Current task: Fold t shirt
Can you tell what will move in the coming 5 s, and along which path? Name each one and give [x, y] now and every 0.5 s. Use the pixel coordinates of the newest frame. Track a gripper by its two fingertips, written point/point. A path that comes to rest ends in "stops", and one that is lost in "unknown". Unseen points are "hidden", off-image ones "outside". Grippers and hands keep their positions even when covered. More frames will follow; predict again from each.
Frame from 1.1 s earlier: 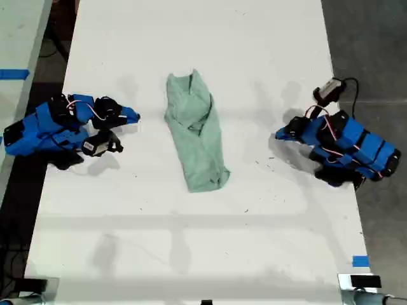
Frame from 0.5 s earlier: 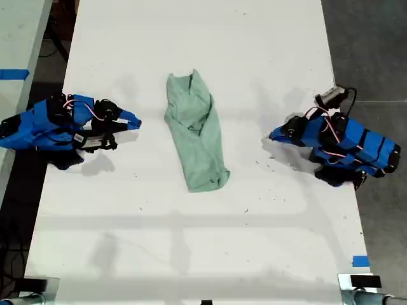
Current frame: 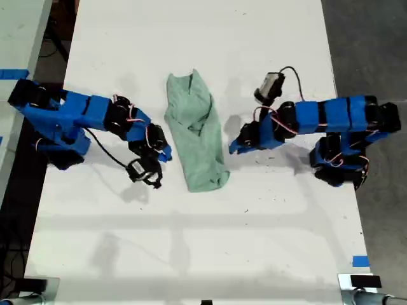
green t-shirt: [197, 132] [197, 132] [197, 133] [198, 142] [198, 151] [197, 138] [199, 125] stops
robot's left gripper: [172, 159]/[172, 159] [190, 187]/[203, 184] [190, 185]/[200, 183] [192, 183]/[193, 183] [177, 201]/[178, 201] [184, 163]/[184, 163] [186, 93]/[186, 93] [176, 65]/[182, 57] [119, 67]/[119, 67] [131, 138]/[131, 138] [138, 147]/[138, 146]
robot's right gripper: [240, 149]/[236, 148] [227, 168]/[215, 167] [233, 171]/[220, 170] [228, 174]/[219, 174] [219, 201]/[218, 201] [210, 159]/[209, 159] [222, 107]/[221, 106] [248, 84]/[234, 75] [287, 101]/[286, 100] [279, 143]/[278, 143] [279, 148]/[278, 147]

